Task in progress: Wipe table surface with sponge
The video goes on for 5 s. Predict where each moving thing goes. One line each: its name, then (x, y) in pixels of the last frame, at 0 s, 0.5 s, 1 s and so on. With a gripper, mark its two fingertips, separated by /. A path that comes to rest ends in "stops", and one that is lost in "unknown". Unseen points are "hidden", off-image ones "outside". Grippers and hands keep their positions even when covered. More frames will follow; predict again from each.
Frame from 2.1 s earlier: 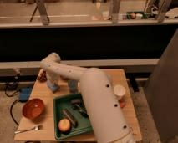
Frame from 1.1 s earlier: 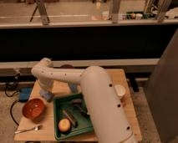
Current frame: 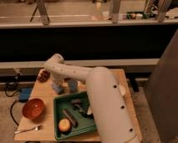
blue-gray sponge: (58, 88) (51, 87) (47, 91) (48, 96) (52, 93) (56, 87) (49, 88) (45, 93) (51, 95) (56, 92) (59, 87)
robot's right gripper: (60, 86)/(58, 87) (54, 84)/(52, 85) (46, 87)/(44, 89) (51, 94)/(48, 96) (57, 91)/(55, 93) (60, 85)/(58, 86) (51, 85)/(48, 86) (48, 90)/(46, 92) (56, 93)/(54, 95) (59, 91)/(57, 93) (63, 84)/(61, 86)

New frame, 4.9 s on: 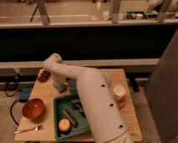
blue-gray sponge: (60, 87) (55, 87) (49, 91) (46, 94) (53, 95) (56, 92) (60, 88) (53, 86) (48, 87) (48, 90) (51, 93)
robot's right gripper: (62, 85)/(60, 86) (58, 84)/(55, 85) (46, 89)/(44, 90) (49, 92)/(47, 93) (57, 93)/(55, 95) (59, 92)/(57, 93) (63, 86)/(61, 87) (58, 84)/(56, 85) (49, 83)/(47, 85) (48, 89)/(46, 91) (53, 93)/(51, 94)

